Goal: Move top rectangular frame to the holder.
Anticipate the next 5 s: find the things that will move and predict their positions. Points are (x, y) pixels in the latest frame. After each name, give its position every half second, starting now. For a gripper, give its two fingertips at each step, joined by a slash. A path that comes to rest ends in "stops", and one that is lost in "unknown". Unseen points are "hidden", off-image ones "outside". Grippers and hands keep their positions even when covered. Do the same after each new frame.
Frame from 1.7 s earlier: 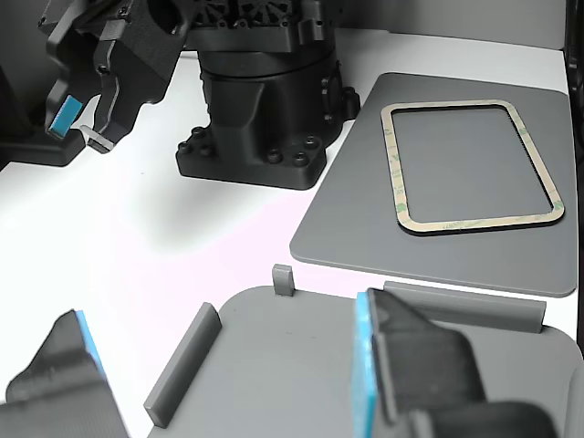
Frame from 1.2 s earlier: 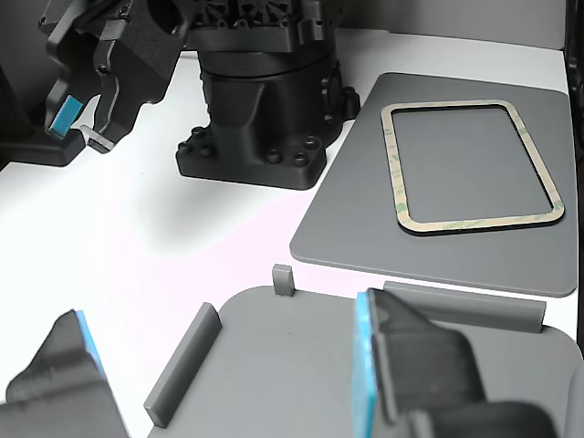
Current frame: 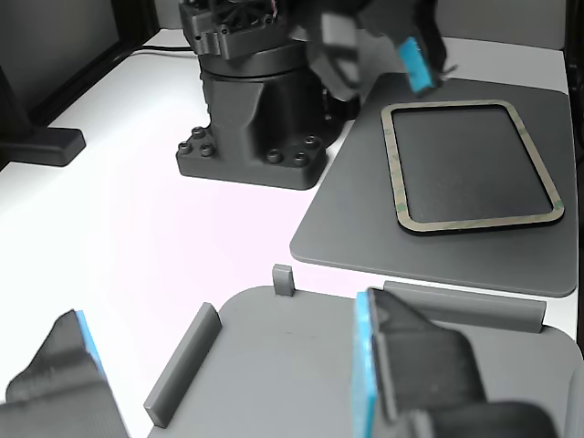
rectangular frame with beige tape: (467, 164) (467, 164) (467, 164) (467, 164) (467, 164) (467, 163) (466, 163) (480, 146) (500, 141) (523, 145) (516, 175)
left black gripper with blue pads: (348, 97)/(424, 92) (486, 149)/(494, 125) (539, 183)/(520, 154) (537, 206)/(518, 180) (531, 219)/(516, 196) (524, 224)/(514, 206) (517, 230)/(512, 216) (516, 213)/(514, 200) (488, 197)/(494, 186) (443, 185)/(460, 179) (376, 197)/(400, 196)

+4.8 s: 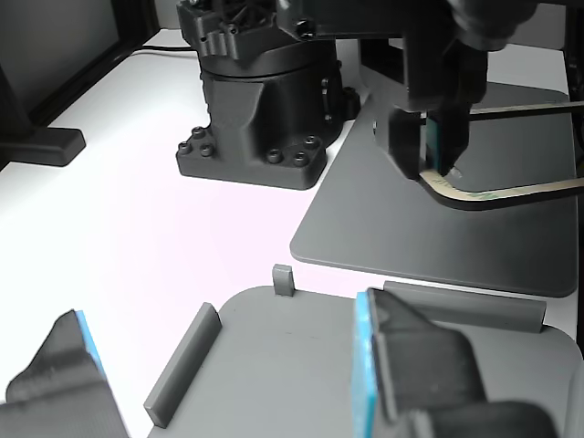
rectangular frame with beige tape: (537, 148) (484, 215) (432, 282) (392, 337) (372, 368) (367, 377) (367, 386) (368, 395) (367, 397) stops
left black gripper with blue pads: (415, 178)/(440, 175) (316, 226)/(341, 227) (217, 274)/(241, 279) (165, 323)/(189, 332) (151, 358)/(176, 368) (150, 368)/(175, 378) (153, 375)/(178, 385) (156, 381)/(181, 391) (157, 382)/(182, 392) (158, 384)/(182, 394) (153, 382)/(185, 394)

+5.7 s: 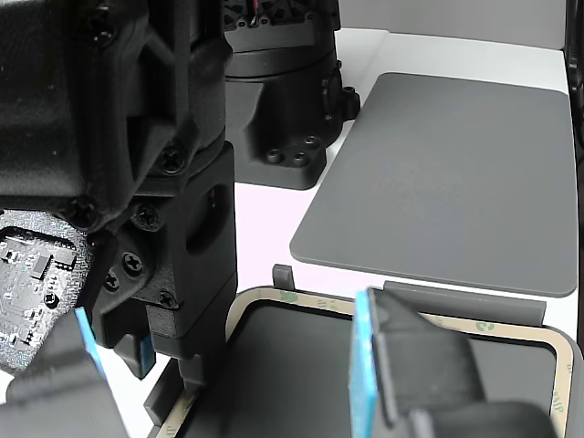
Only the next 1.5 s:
left black gripper with blue pads: (141, 377)/(192, 392) (49, 312)/(113, 337) (16, 233)/(76, 257) (22, 145)/(66, 162)

